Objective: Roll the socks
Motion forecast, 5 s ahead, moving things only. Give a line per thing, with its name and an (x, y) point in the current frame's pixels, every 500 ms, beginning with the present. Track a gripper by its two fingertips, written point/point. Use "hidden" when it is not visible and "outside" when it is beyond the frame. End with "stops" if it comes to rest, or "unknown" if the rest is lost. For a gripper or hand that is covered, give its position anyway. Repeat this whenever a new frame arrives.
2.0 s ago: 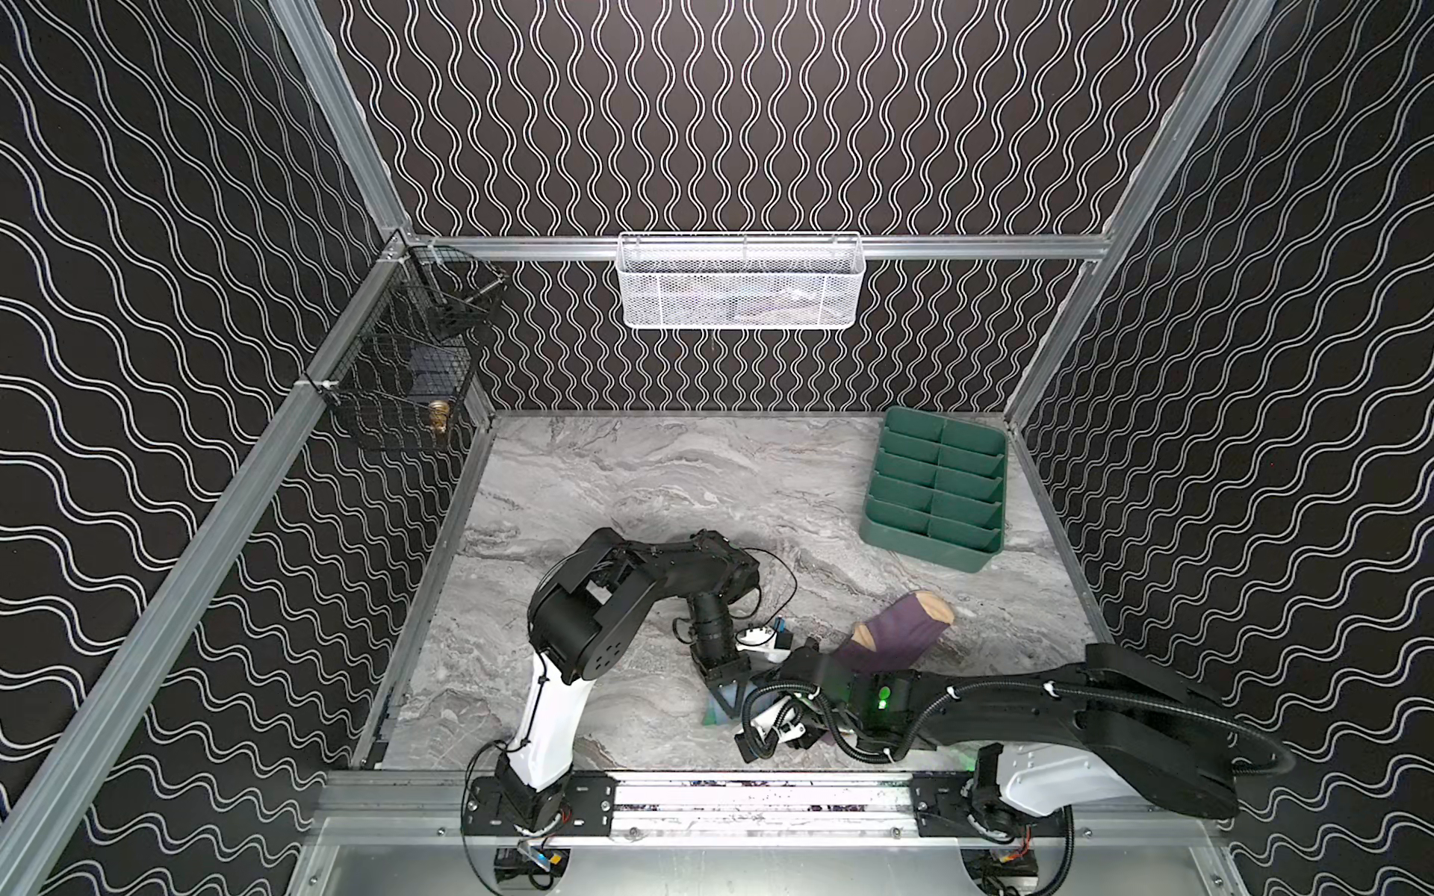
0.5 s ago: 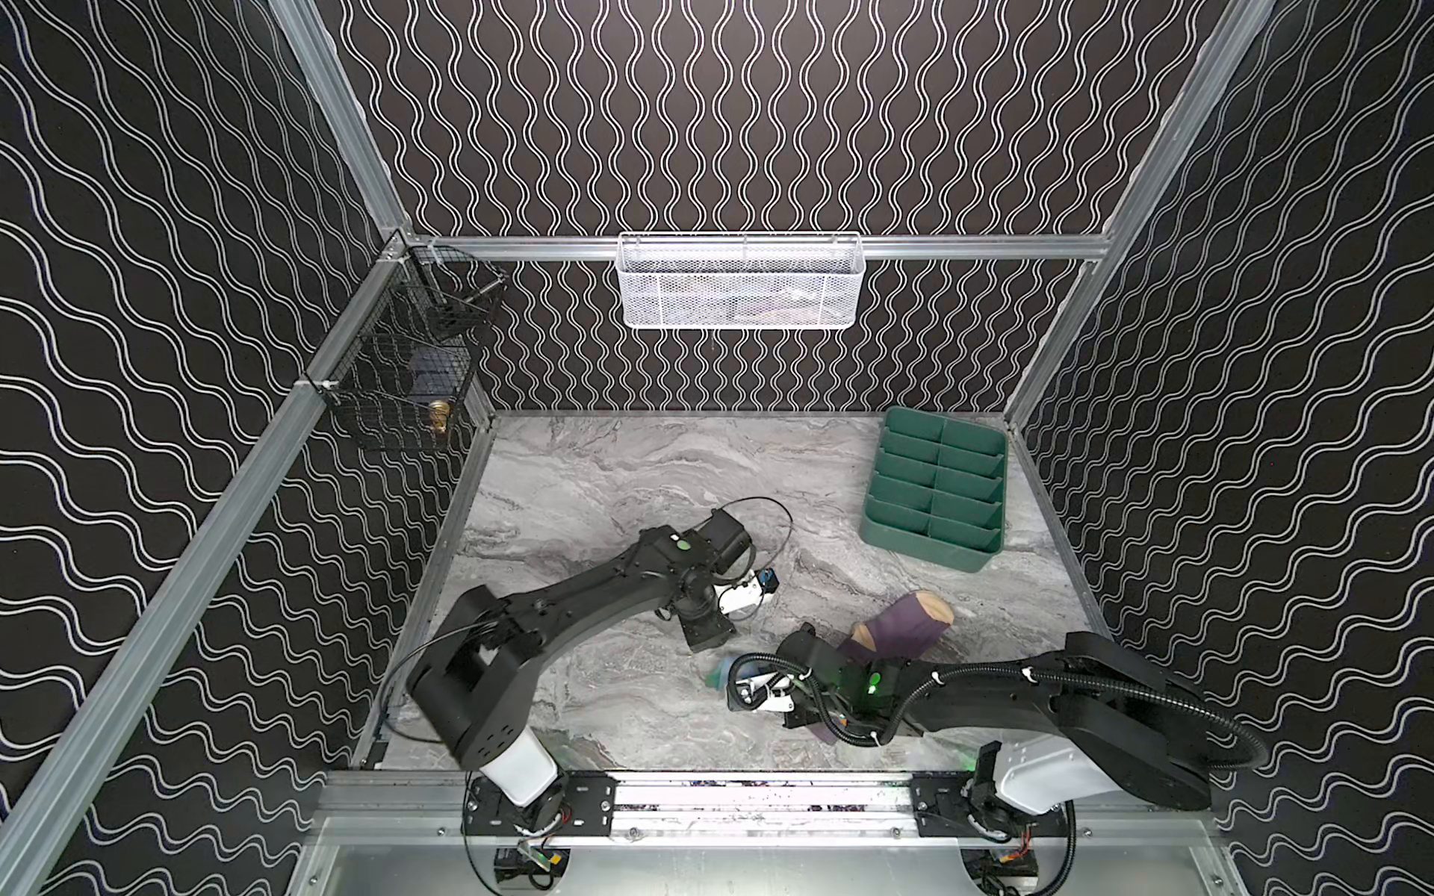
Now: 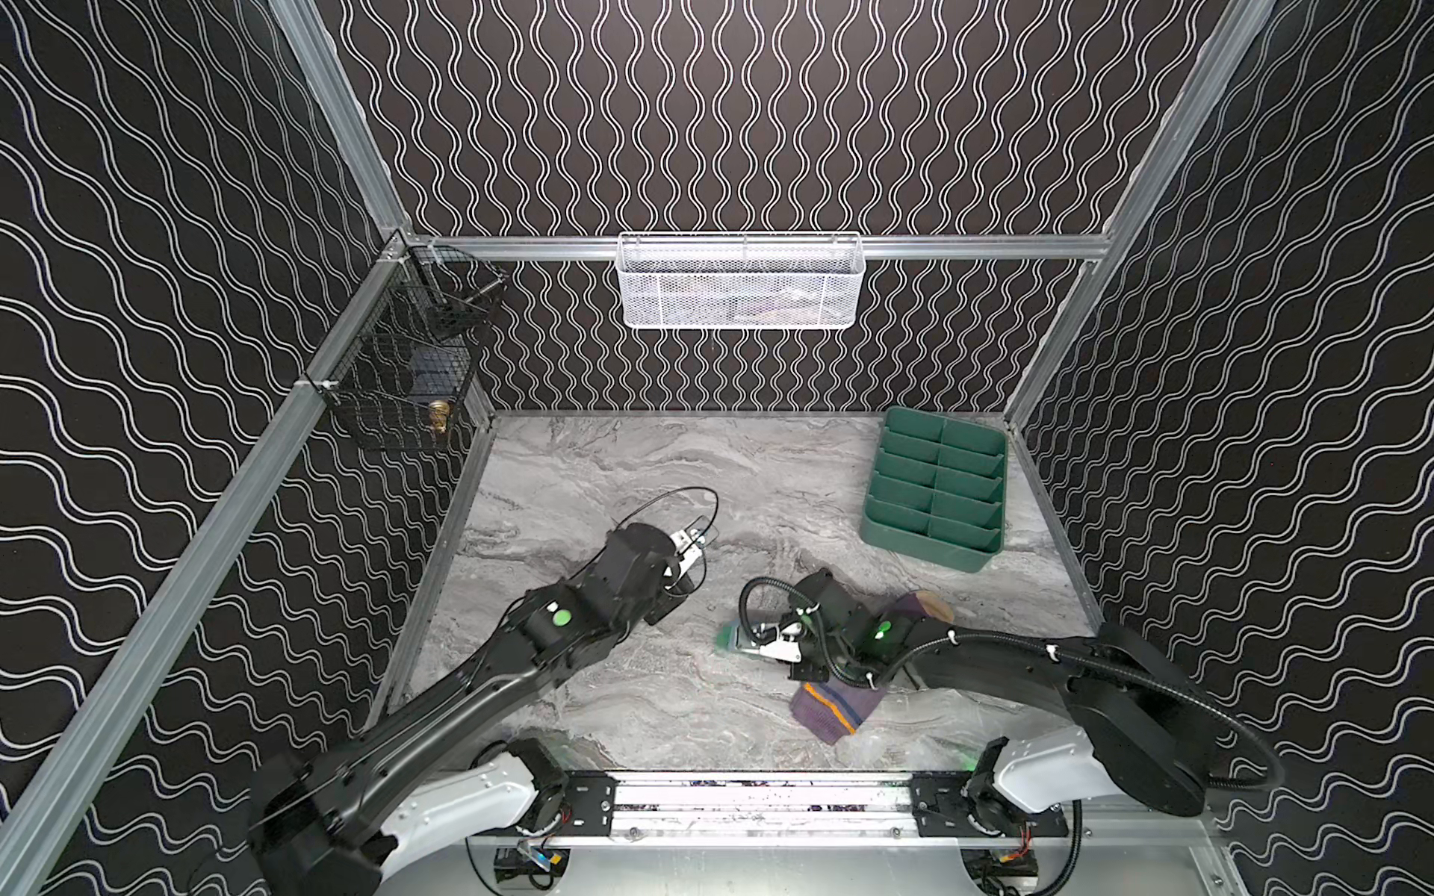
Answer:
rolled blue sock: (737, 638) (798, 511) (878, 464) hidden hidden (837, 520) (830, 526) hidden (836, 520) stops
green divided tray: (934, 486) (934, 486) (934, 486) (924, 491) (899, 504) (878, 510) (872, 515) (878, 515) (878, 515) (878, 515) (866, 515)
robot's left gripper: (655, 539)/(681, 567) (643, 535)/(673, 562) (647, 538)/(677, 566) (654, 540)/(684, 569) (656, 540)/(686, 569) (656, 541)/(686, 570) (657, 542)/(687, 571) (658, 543)/(687, 572) (659, 544)/(688, 572) (652, 536)/(694, 576) (626, 528)/(681, 564)
robot's right gripper: (769, 646)/(769, 635) (823, 528)/(827, 519) (925, 473)/(929, 465) (925, 504)/(926, 496) (880, 519)/(880, 511) (848, 526)/(848, 517) (834, 540)/(835, 532) (836, 509)/(842, 476) (854, 429)/(880, 399) (904, 513)/(937, 515) (922, 553)/(937, 559)

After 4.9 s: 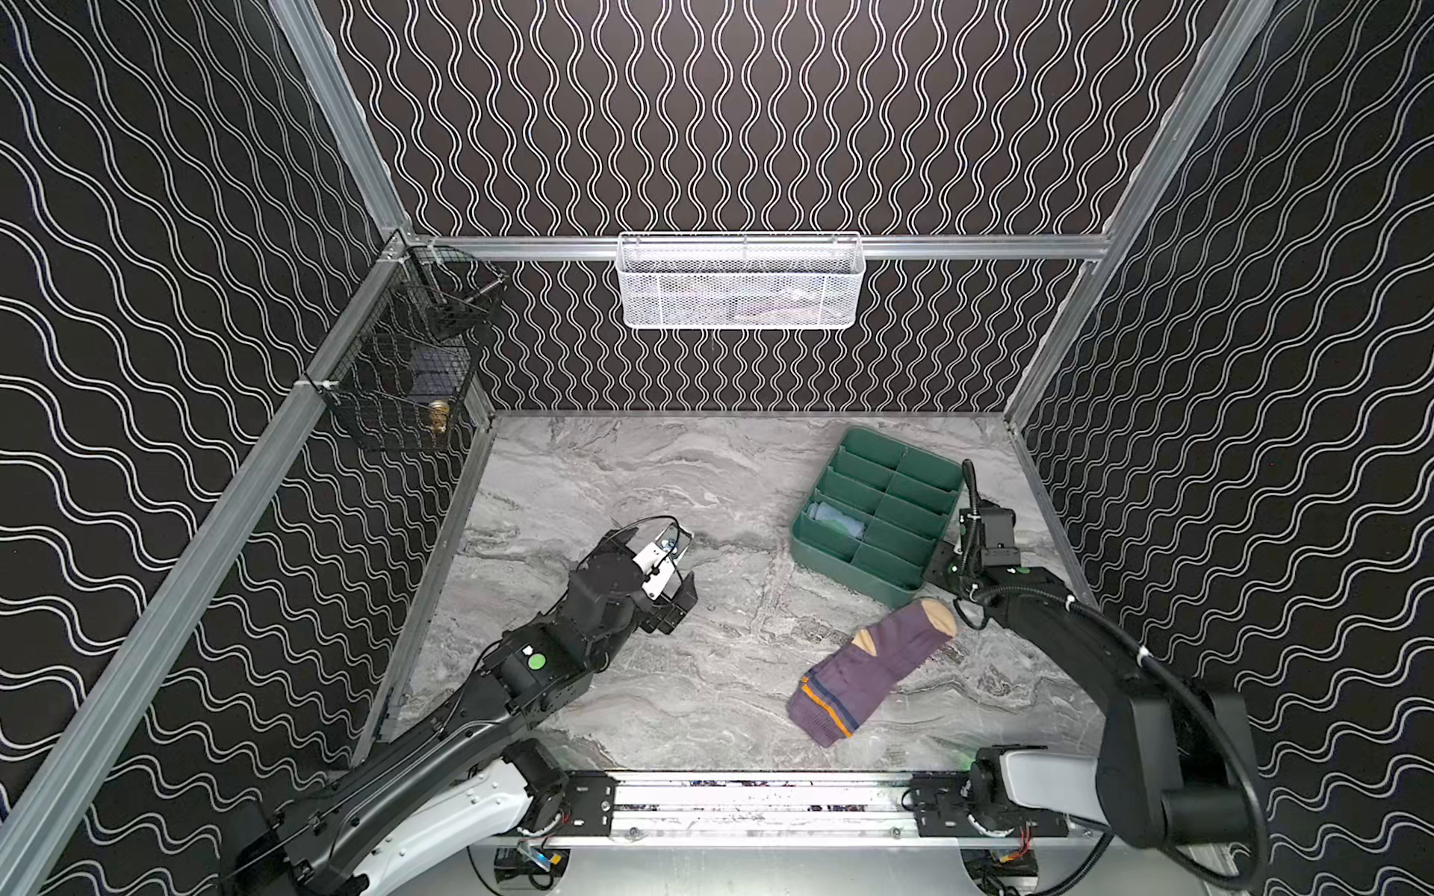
rolled blue sock: (836, 520) (782, 531) (678, 546) (598, 562) hidden (596, 564) stops
green divided tray: (878, 515) (818, 514) (710, 517) (630, 529) stops
purple striped sock: (872, 670) (872, 670) (872, 670) (872, 670) (872, 670) (871, 670) (865, 667) (836, 627) (802, 594) (802, 594) (791, 593)
robot's left gripper: (635, 531)/(688, 571) (617, 522)/(676, 551) (596, 512)/(661, 538) (569, 531)/(637, 556) (632, 547)/(687, 589) (705, 579)/(741, 633) (713, 578)/(747, 631) (712, 575)/(747, 628) (703, 577)/(736, 636) (714, 577)/(746, 633) (715, 576)/(747, 632)
robot's right gripper: (925, 557)/(949, 566) (900, 538)/(901, 539) (758, 530)/(759, 530) (689, 535)/(702, 535) (760, 536)/(793, 537) (872, 597)/(907, 612) (886, 603)/(919, 625) (795, 547)/(822, 554) (751, 523)/(777, 526) (820, 588)/(851, 592) (783, 633)/(812, 631)

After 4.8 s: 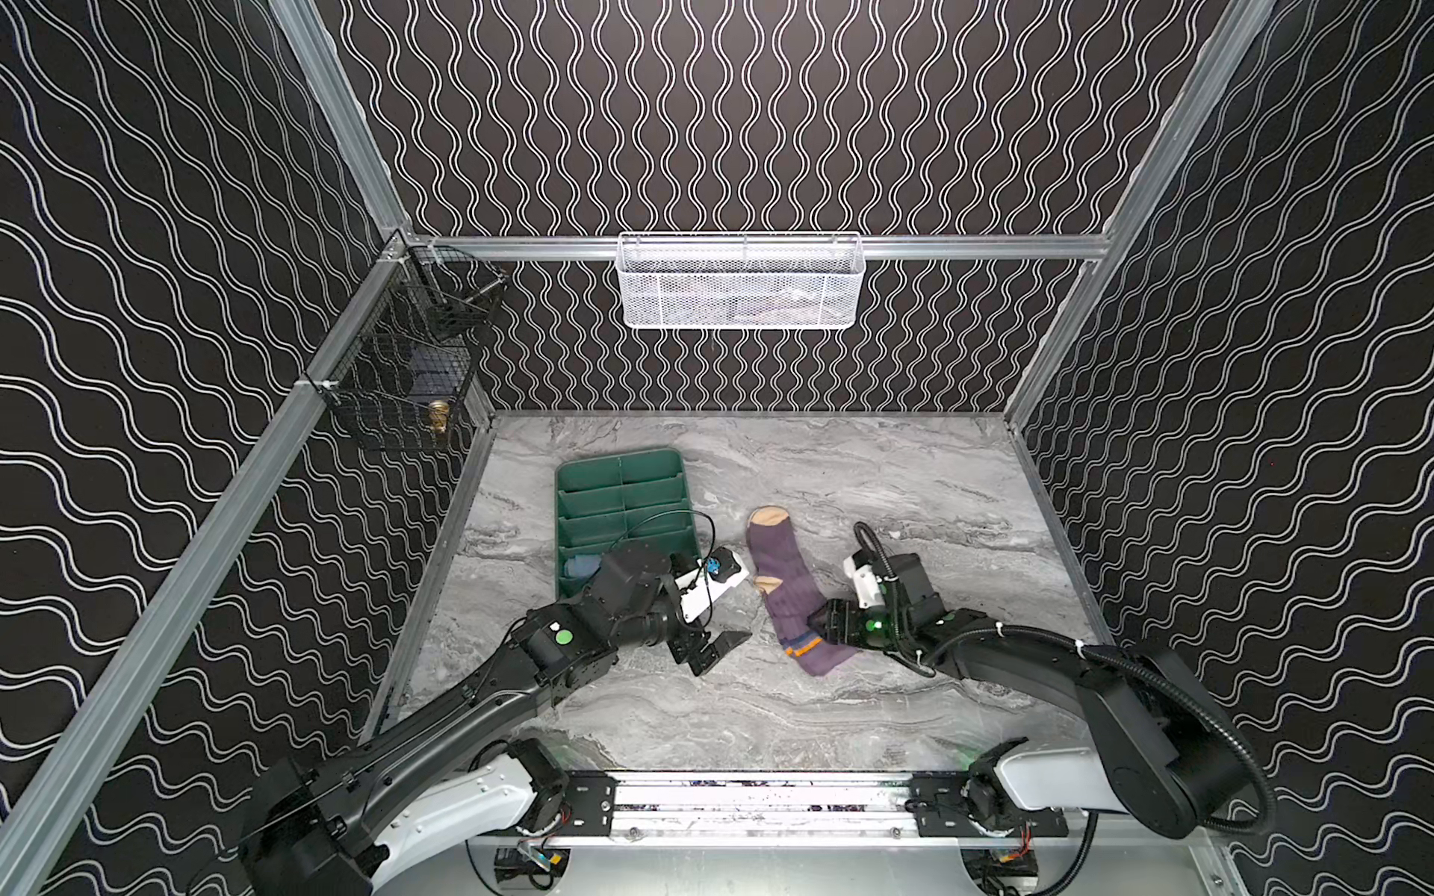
purple striped sock: (795, 594) (781, 592) (771, 591) stops
robot's left gripper: (717, 576)/(749, 632) (714, 577)/(743, 637) (703, 583)/(727, 650) (697, 592)/(722, 657) (697, 591)/(723, 657) (699, 592)/(725, 657) (699, 591)/(725, 656) (700, 582)/(727, 648) (694, 567)/(714, 642) (742, 655)/(728, 721) (754, 655)/(741, 709)
robot's right gripper: (807, 621)/(836, 623) (787, 612)/(818, 604) (804, 640)/(822, 600) (810, 689)/(807, 660) (793, 667)/(792, 642) (793, 668)/(792, 632) (785, 667)/(784, 659) (775, 668)/(775, 667) stops

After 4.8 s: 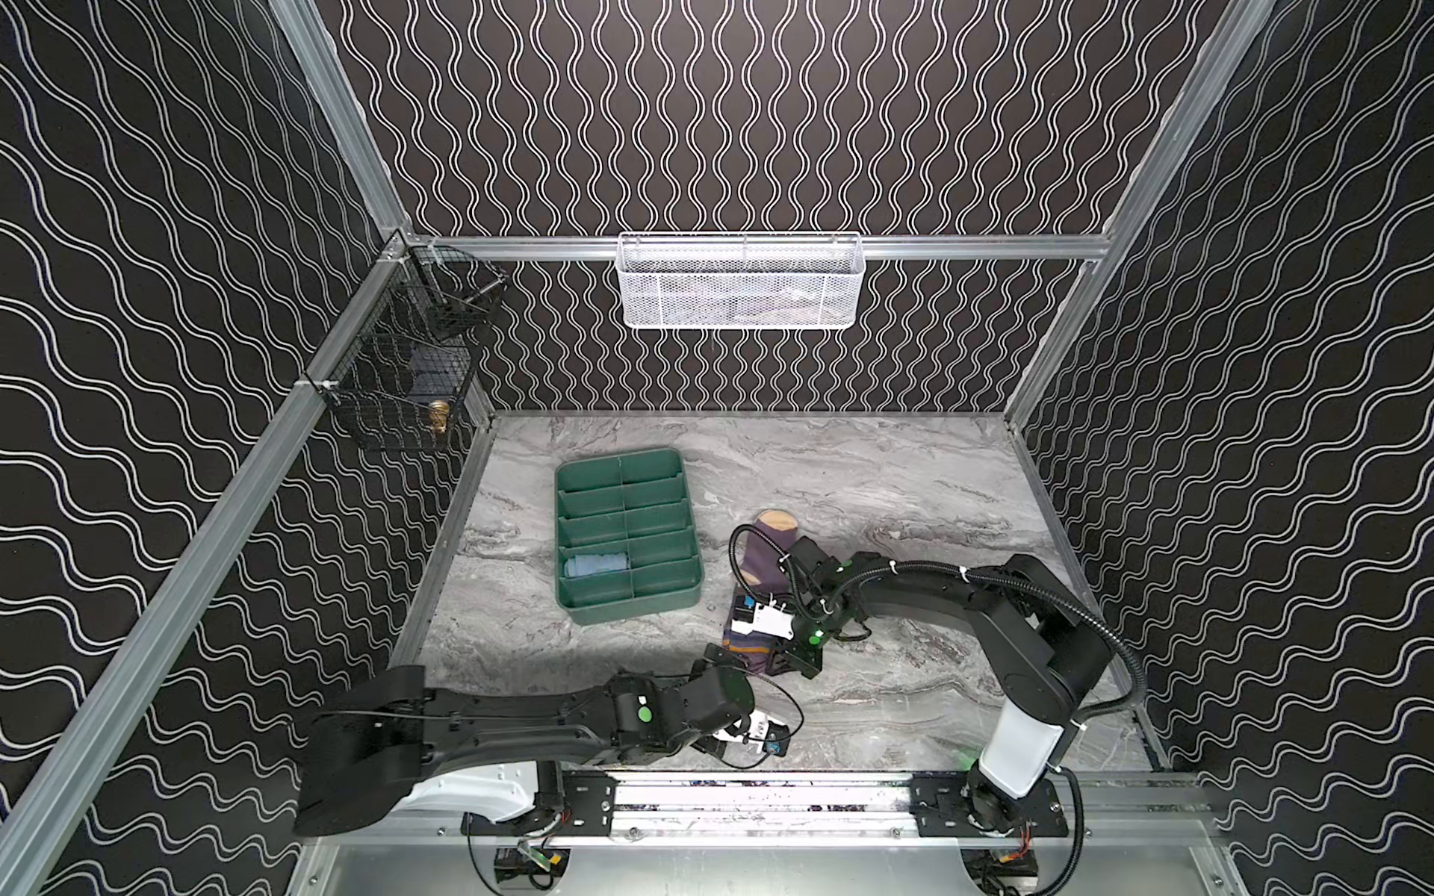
robot's left gripper: (746, 658)/(730, 715) (759, 648)/(754, 692) (750, 642)/(750, 667) (748, 642)/(749, 661) (750, 632)/(750, 675) (752, 645)/(749, 692) (762, 638)/(761, 684) (760, 648)/(759, 677) stops
robot's right gripper: (771, 675)/(771, 674) (771, 671)/(771, 670) (771, 671)/(771, 670) (771, 671)/(771, 670) (779, 671)/(779, 670) (787, 672)/(787, 672) (787, 674)/(787, 674) (787, 676)/(787, 675) (787, 677)/(787, 676) (787, 677)/(787, 676) (789, 667)/(793, 640)

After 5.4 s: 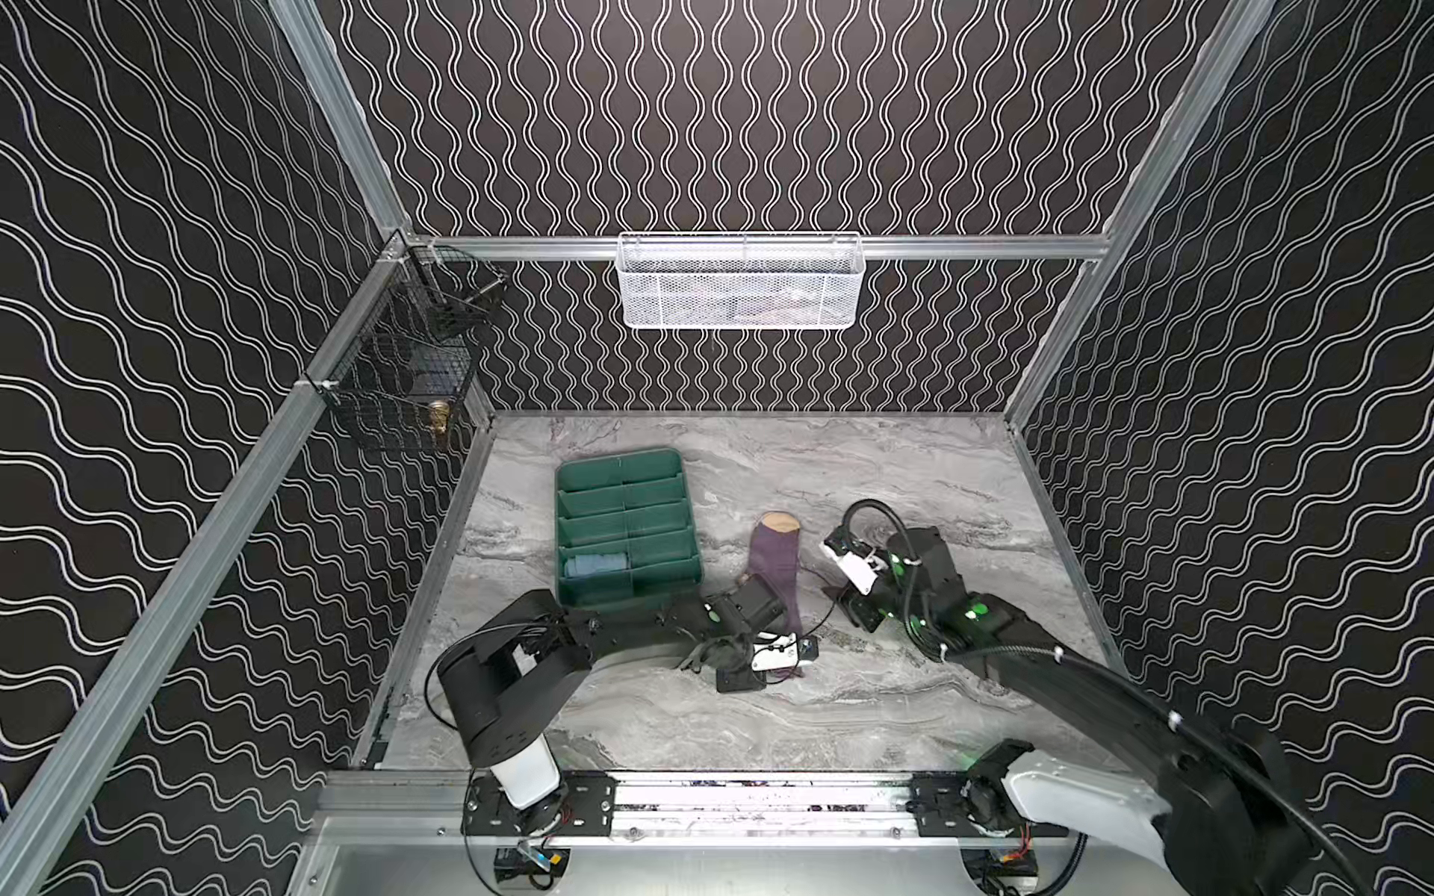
robot's left gripper: (760, 665)/(760, 667) (765, 666)/(765, 668) (764, 666)/(764, 667) (764, 666)/(764, 667) (764, 666)/(764, 667) (762, 665)/(762, 666) (753, 637)/(764, 668) (689, 574)/(710, 615) (666, 537)/(690, 591) (755, 630)/(745, 687) (776, 660)/(763, 707)
robot's right gripper: (823, 588)/(844, 560) (830, 608)/(851, 573) (798, 694)/(798, 654) (784, 680)/(784, 643) (777, 668)/(777, 654) (772, 663)/(772, 662) (777, 665)/(777, 663) (787, 679)/(786, 678) (782, 678)/(782, 677) stops

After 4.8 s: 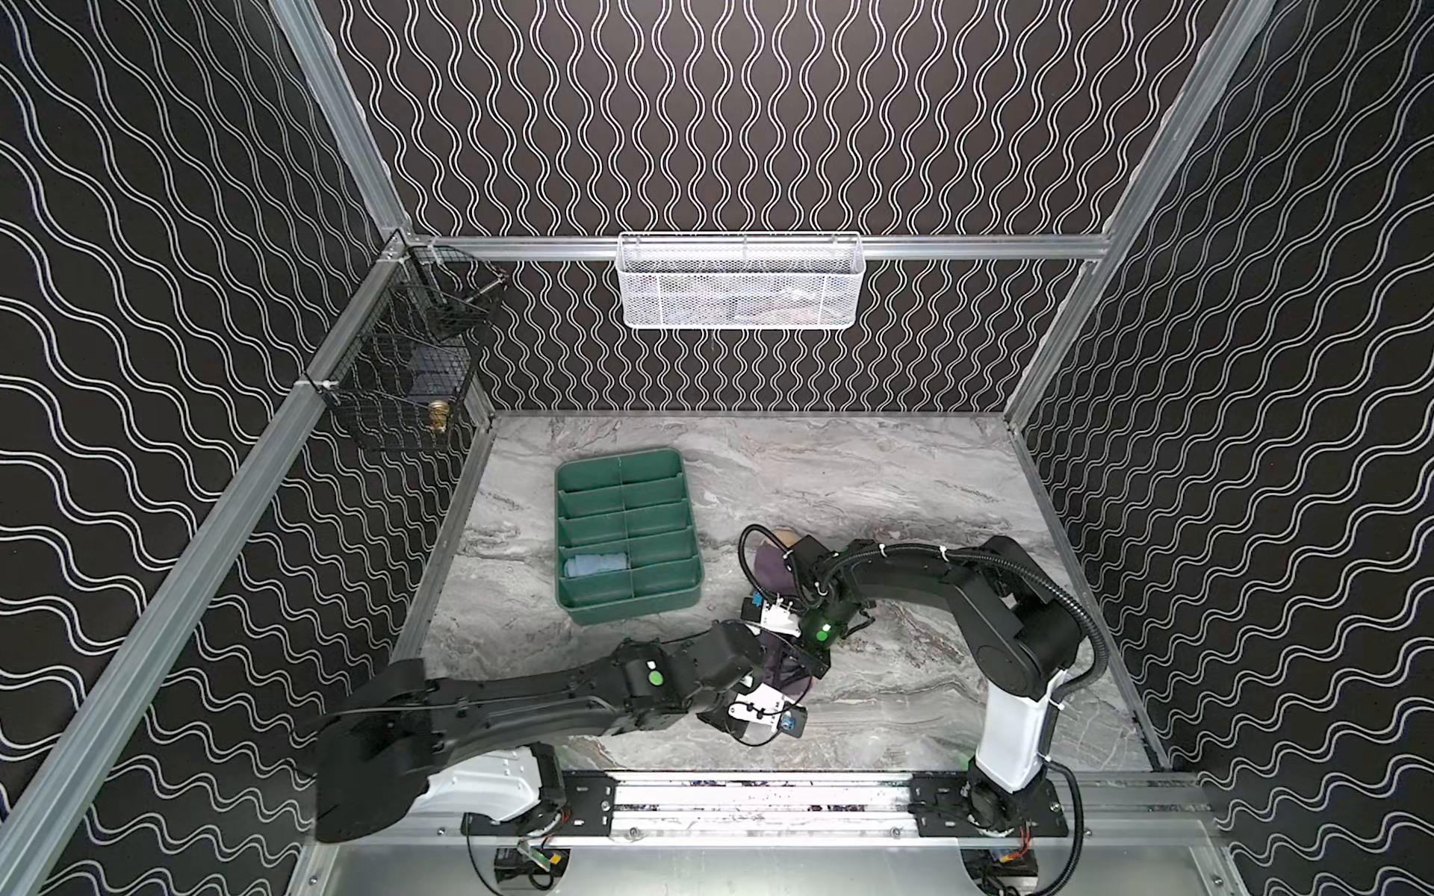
purple striped sock: (778, 614) (783, 612) (790, 612) (798, 609) (800, 608) (795, 616) (782, 623) (778, 625) (768, 627) (757, 636) (753, 647)
robot's left gripper: (770, 655)/(756, 705) (782, 658)/(775, 696) (786, 674)/(784, 687) (786, 679)/(786, 682) (793, 673)/(793, 675) (769, 680)/(769, 683) (762, 689)/(762, 691) (761, 693)/(761, 695) (753, 684)/(754, 698) (737, 576)/(743, 606) (699, 525)/(708, 587)
robot's right gripper: (776, 684)/(776, 683) (779, 686)/(779, 685) (788, 684)/(788, 683) (795, 688)/(796, 676) (812, 660)/(816, 630) (872, 559)/(897, 538) (798, 683)/(801, 651) (782, 709)/(776, 680) (764, 696)/(763, 694) (772, 712)/(772, 709) (770, 721)/(770, 718)

